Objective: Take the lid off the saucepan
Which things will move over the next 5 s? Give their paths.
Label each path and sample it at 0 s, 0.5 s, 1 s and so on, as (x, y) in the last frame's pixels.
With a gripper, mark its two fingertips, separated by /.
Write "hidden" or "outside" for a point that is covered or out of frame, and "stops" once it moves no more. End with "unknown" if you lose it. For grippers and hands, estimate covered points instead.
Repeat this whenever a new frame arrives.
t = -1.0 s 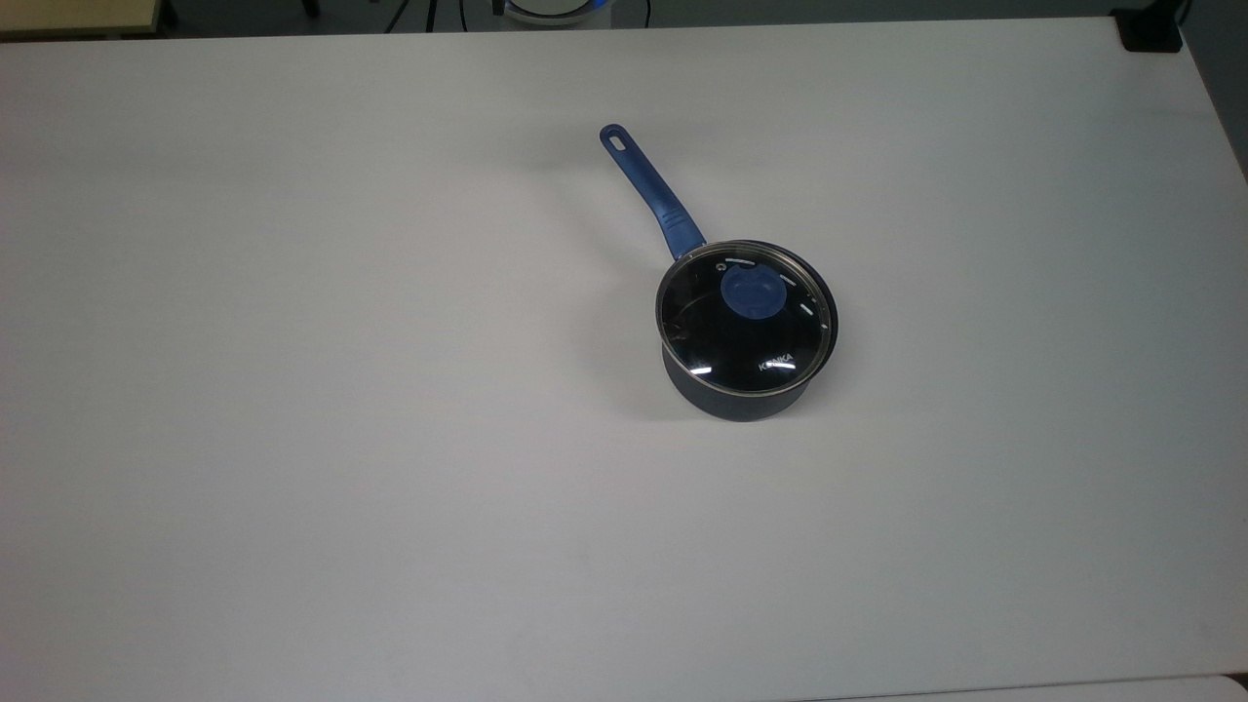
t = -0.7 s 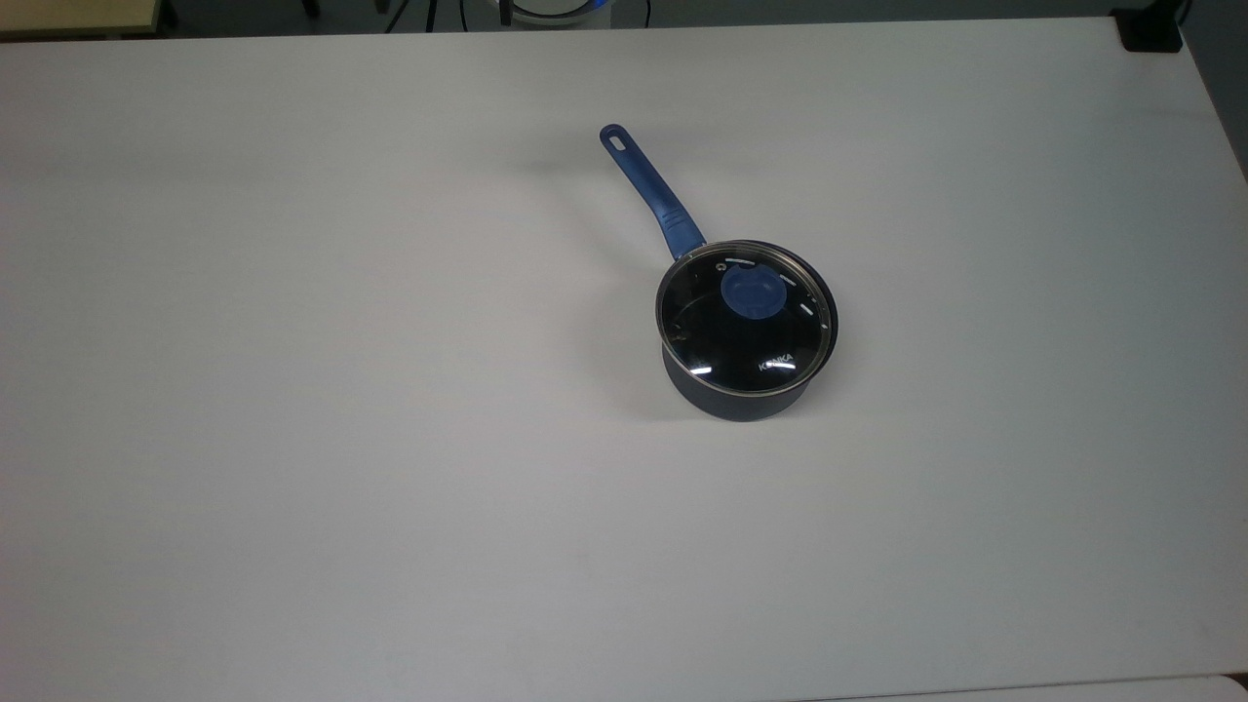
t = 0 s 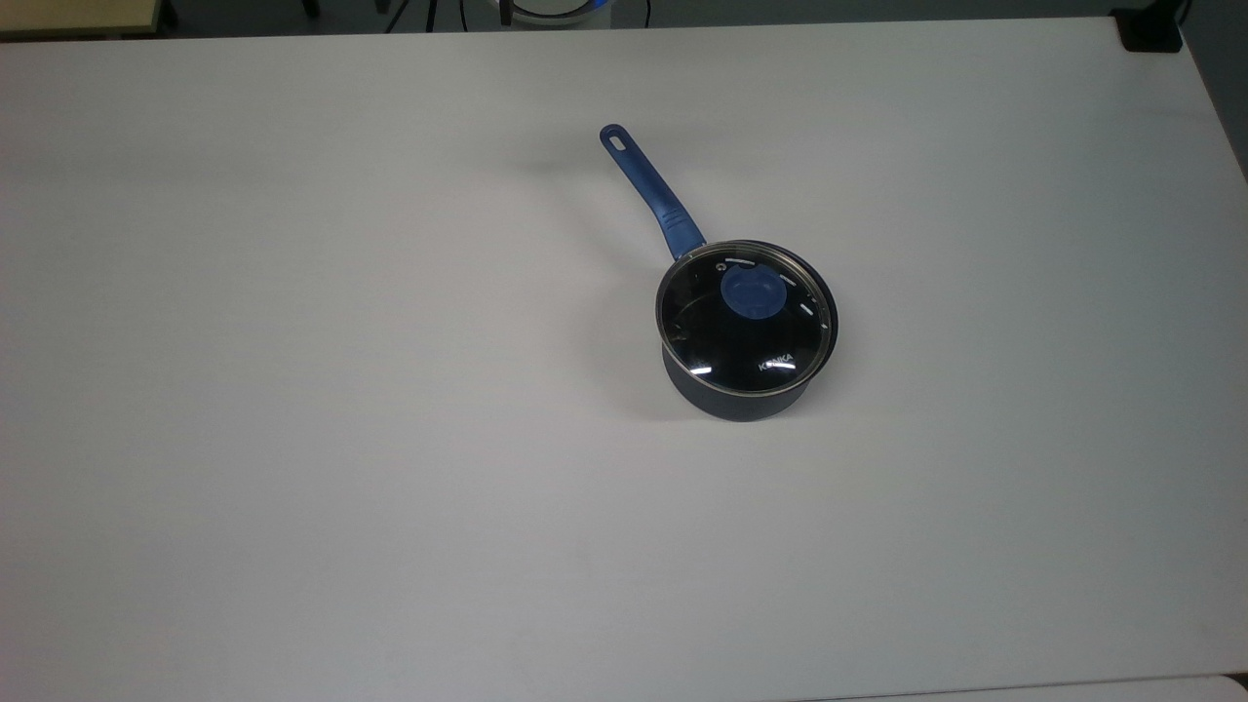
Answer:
glass lid with blue knob: (747, 314) (747, 314) (747, 314) (749, 316) (749, 316) (760, 316) (704, 258) (530, 176) (404, 194) (403, 220) (396, 218)
gripper: (391, 12)/(502, 20) (444, 99)/(551, 97) (704, 261)/(802, 272) (723, 292)/(818, 306) (712, 297)/(805, 311) (727, 302)/(799, 312) (698, 264)/(759, 275) (458, 152)/(521, 160) (370, 194)/(422, 201) (356, 206)/(428, 224) (335, 34)/(434, 70)

